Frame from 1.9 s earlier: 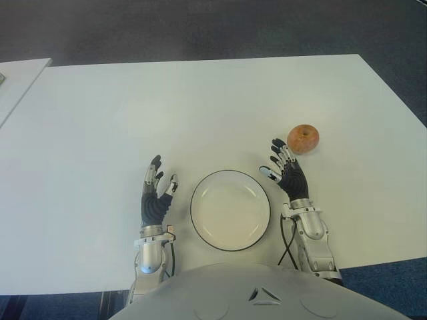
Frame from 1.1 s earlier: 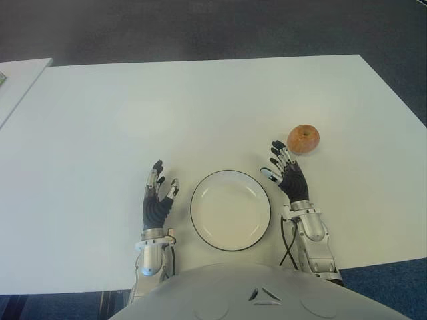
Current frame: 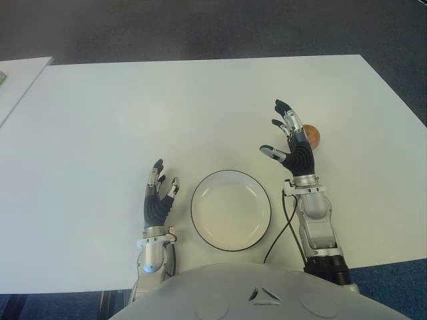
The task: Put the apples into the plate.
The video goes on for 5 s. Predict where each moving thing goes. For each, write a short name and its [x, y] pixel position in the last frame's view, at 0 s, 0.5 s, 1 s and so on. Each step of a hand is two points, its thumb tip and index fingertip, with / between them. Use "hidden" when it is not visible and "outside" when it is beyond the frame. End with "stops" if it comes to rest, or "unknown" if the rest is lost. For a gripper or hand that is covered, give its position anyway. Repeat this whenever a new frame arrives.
right robot hand: [260, 148]/[276, 100] [248, 138]/[264, 76] [254, 130]/[250, 71] [278, 125]/[276, 81] [284, 125]/[287, 89] [286, 132]/[288, 98] [284, 136]/[286, 102] [282, 143]/[283, 110] [279, 150]/[281, 117] [276, 150]/[282, 117] [276, 146]/[285, 113]

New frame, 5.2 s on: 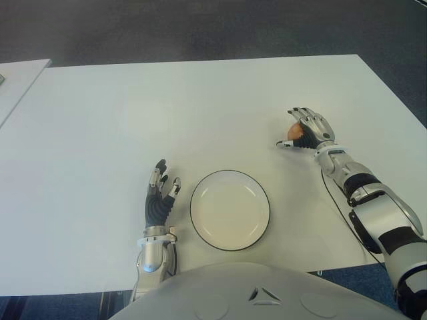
red-orange apple: [304, 134] [307, 133] [310, 132] [313, 132] [314, 131] [314, 131] [312, 130] [312, 129] [312, 129] [311, 125] [309, 115]
right robot hand: [276, 144]/[288, 111] [281, 143]/[295, 111] [286, 143]/[300, 114] [290, 143]/[303, 116] [290, 143]/[303, 117] [290, 143]/[302, 117] [291, 143]/[302, 117] [292, 143]/[302, 117] [292, 143]/[302, 117] [290, 139]/[301, 113] [288, 130]/[299, 103]

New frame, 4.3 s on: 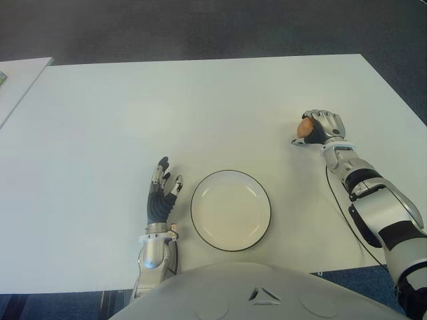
red-orange apple: [312, 129] [310, 119] [308, 109] [303, 100] [286, 95] [265, 101] [245, 125] [237, 148] [233, 171] [234, 182] [236, 188]
right robot hand: [292, 143]/[302, 117] [289, 133]/[300, 107] [286, 124]/[298, 96] [281, 116]/[292, 87] [266, 115]/[273, 80] [248, 126]/[249, 85] [234, 153]/[225, 111] [233, 178]/[215, 140] [235, 202]/[209, 168] [239, 212]/[210, 181] [241, 217]/[211, 186]

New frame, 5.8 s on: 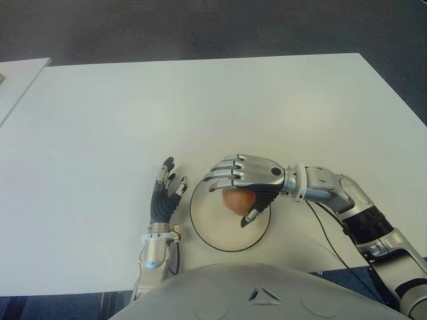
left robot hand: [185, 177]/[171, 157] [185, 177]/[171, 157] [185, 177]/[171, 157] [184, 177]/[170, 157] [185, 177]/[170, 158] [183, 178]/[168, 159] [181, 180]/[167, 161] [179, 182]/[165, 163] [174, 184]/[159, 166] [168, 184]/[153, 167] [165, 181]/[152, 166]
right robot hand: [242, 226]/[209, 191] [243, 231]/[202, 189] [242, 226]/[202, 181] [238, 191]/[210, 143] [250, 138]/[243, 101] [283, 124]/[279, 104] [295, 141]/[288, 125] [289, 157]/[283, 137] [283, 164]/[282, 140] [286, 166]/[290, 140] [284, 167]/[288, 141]

